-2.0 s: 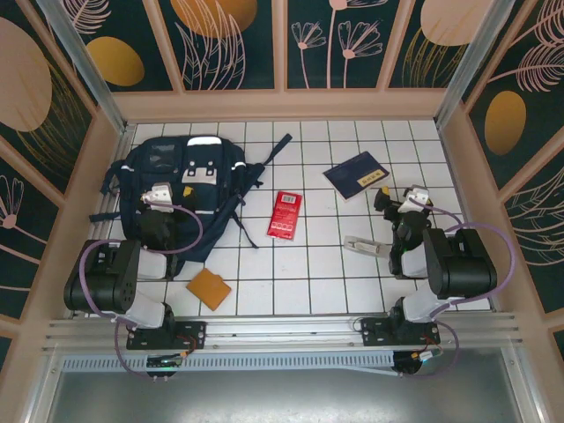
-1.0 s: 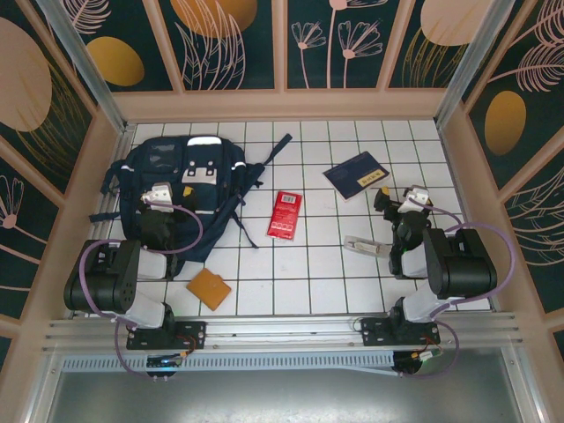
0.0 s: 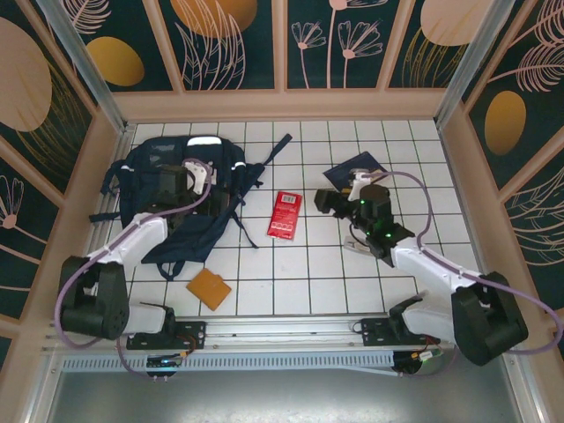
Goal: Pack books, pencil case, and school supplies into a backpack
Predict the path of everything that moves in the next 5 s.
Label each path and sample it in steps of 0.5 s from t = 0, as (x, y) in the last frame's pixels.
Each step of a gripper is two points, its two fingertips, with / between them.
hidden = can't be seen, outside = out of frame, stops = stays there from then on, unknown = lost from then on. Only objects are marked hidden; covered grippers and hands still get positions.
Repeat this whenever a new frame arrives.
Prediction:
navy backpack: (181, 196) (181, 196) (186, 196) (189, 200) (190, 202) (192, 202) (193, 203) (194, 204) (195, 196) (198, 188) (199, 187)
left gripper: (222, 210)/(226, 194) (222, 201)/(224, 189) (212, 190)/(213, 184) (213, 186)/(213, 181) (214, 184)/(214, 180) (215, 184)/(215, 180) (216, 184)/(216, 180) (217, 184)/(217, 180) (223, 180)/(223, 175) (233, 175)/(231, 169) (233, 192)/(230, 181)
right gripper: (319, 199)/(345, 190) (284, 212)/(290, 203) (260, 213)/(260, 205) (244, 207)/(251, 191) (244, 207)/(251, 195) (246, 214)/(253, 201) (248, 216)/(253, 206) (248, 214)/(251, 209) (233, 221)/(235, 217) (217, 234)/(219, 230) (223, 233)/(224, 228)

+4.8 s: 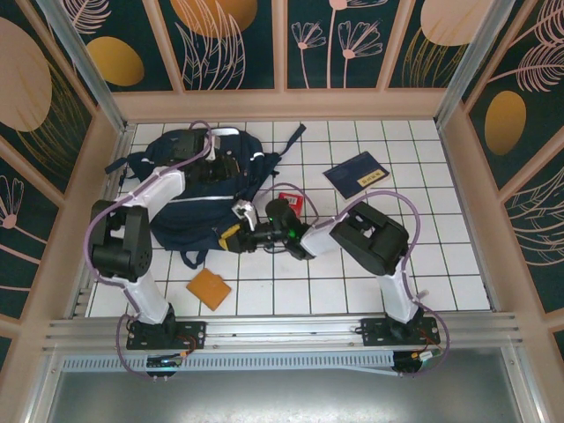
navy backpack: (198, 188) (200, 186) (200, 186) (201, 186) (203, 185) (212, 179) (215, 180) stops
left gripper: (238, 171)/(235, 160) (226, 224)/(222, 211) (222, 225)/(220, 216) (219, 226)/(218, 220) (217, 227)/(216, 222) (217, 225)/(216, 220) (210, 222)/(208, 217) (233, 227)/(231, 219) (239, 228)/(238, 222) (229, 227)/(228, 222) (221, 226)/(220, 222)
right gripper: (219, 241)/(221, 234) (228, 221)/(229, 218) (231, 221)/(232, 218) (233, 221)/(234, 218) (239, 221)/(240, 218) (246, 224)/(246, 221) (236, 226)/(237, 222) (243, 219)/(244, 215) (244, 218)/(245, 214) (246, 220)/(247, 216) (240, 223)/(241, 219)

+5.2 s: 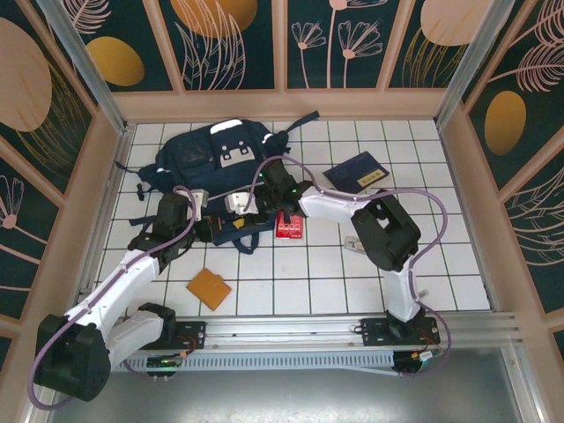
left gripper: (221, 227)/(220, 223) (220, 231)/(219, 226) (192, 228)/(190, 222) (207, 230)/(205, 224) (221, 232)/(220, 227) (211, 225)/(210, 220) (219, 220)/(217, 212) (231, 220)/(228, 212) (230, 225)/(228, 219) (212, 225)/(210, 220) (192, 222)/(190, 217)
right gripper: (233, 224)/(234, 220) (238, 224)/(239, 220) (241, 223)/(241, 219) (241, 223)/(241, 219) (241, 223)/(241, 219) (241, 224)/(242, 221) (244, 226)/(245, 222) (247, 230)/(247, 226) (247, 234)/(247, 229) (246, 235)/(246, 231) (236, 237)/(236, 233)

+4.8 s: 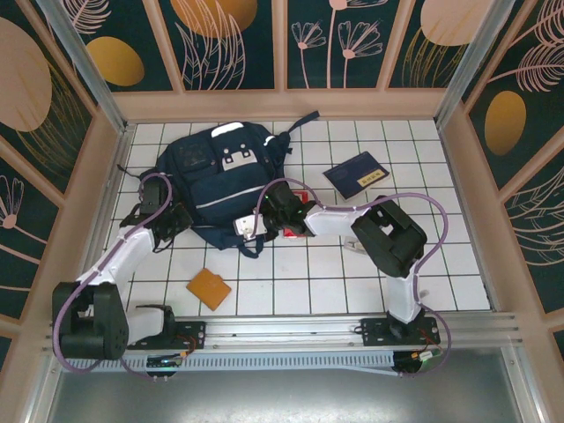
navy backpack: (221, 183) (222, 186) (222, 187) (222, 188) (221, 189) (221, 190) (222, 190) (222, 190) (233, 191) (233, 193) (228, 196)
left gripper: (191, 222)/(189, 218) (194, 222)/(191, 217) (190, 219)/(187, 215) (175, 213)/(173, 209) (217, 204)/(217, 191) (252, 211)/(256, 201) (251, 203)/(254, 196) (250, 195)/(252, 191) (254, 182)/(256, 177) (253, 177)/(254, 173) (244, 167)/(245, 162)
right gripper: (244, 236)/(244, 232) (223, 239)/(223, 235) (215, 241)/(216, 237) (229, 241)/(229, 236) (255, 194)/(265, 188) (311, 185)/(315, 176) (297, 198)/(300, 189) (284, 211)/(286, 201) (306, 191)/(310, 180) (308, 211)/(297, 196) (301, 228)/(289, 213)

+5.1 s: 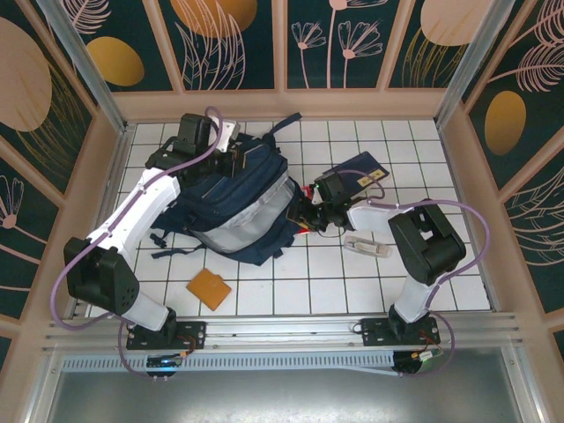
navy backpack: (227, 197) (227, 197) (217, 195) (211, 194) stops
dark blue book with yellow label: (356, 174) (356, 174) (357, 176) (352, 189) (350, 199) (349, 202) (349, 202) (327, 187) (305, 171) (289, 162) (308, 157)
left gripper: (242, 164)/(243, 160) (236, 162)/(237, 158) (245, 175)/(250, 165) (296, 177)/(303, 165) (330, 194)/(333, 183) (339, 203)/(342, 193) (338, 197)/(339, 191) (323, 190)/(323, 184) (307, 184)/(307, 178) (294, 180)/(293, 174) (276, 186)/(273, 172)
right gripper: (300, 230)/(288, 216) (308, 206)/(305, 194) (348, 199)/(341, 186) (363, 205)/(357, 195) (363, 211)/(360, 204) (363, 212)/(361, 206) (363, 214)/(361, 208) (346, 210)/(343, 197) (329, 207)/(325, 186) (312, 197)/(308, 175) (330, 174)/(327, 164)

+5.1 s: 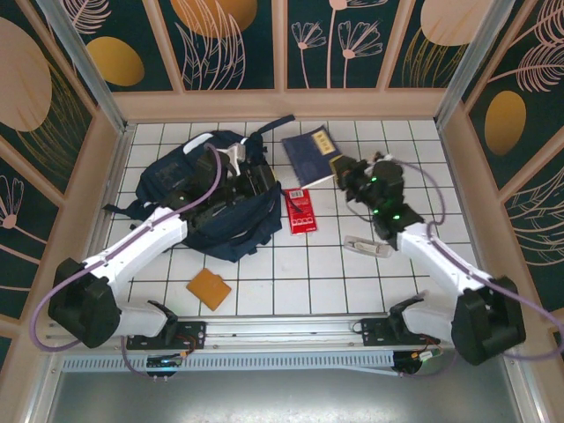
navy backpack: (210, 194) (210, 194) (219, 198) (227, 203) (222, 200) (219, 201) (225, 208) (227, 203) (229, 198) stops
dark blue book with yellow label: (313, 156) (352, 151) (307, 171) (261, 192) hidden hidden hidden hidden hidden hidden hidden
left gripper: (272, 187)/(268, 171) (272, 222)/(276, 215) (264, 196)/(267, 190) (256, 169)/(258, 164) (251, 164)/(253, 160) (251, 167)/(253, 163) (253, 167)/(255, 163) (256, 170)/(258, 165) (259, 172)/(261, 168) (252, 177)/(253, 170) (211, 179)/(208, 165)
right gripper: (335, 169)/(332, 161) (374, 161)/(371, 156) (326, 175)/(324, 170) (279, 189)/(277, 185) (248, 191)/(247, 186) (238, 195)/(238, 189) (236, 206)/(236, 199) (251, 205)/(247, 193) (265, 204)/(259, 186) (293, 207)/(283, 190) (291, 212)/(287, 200)

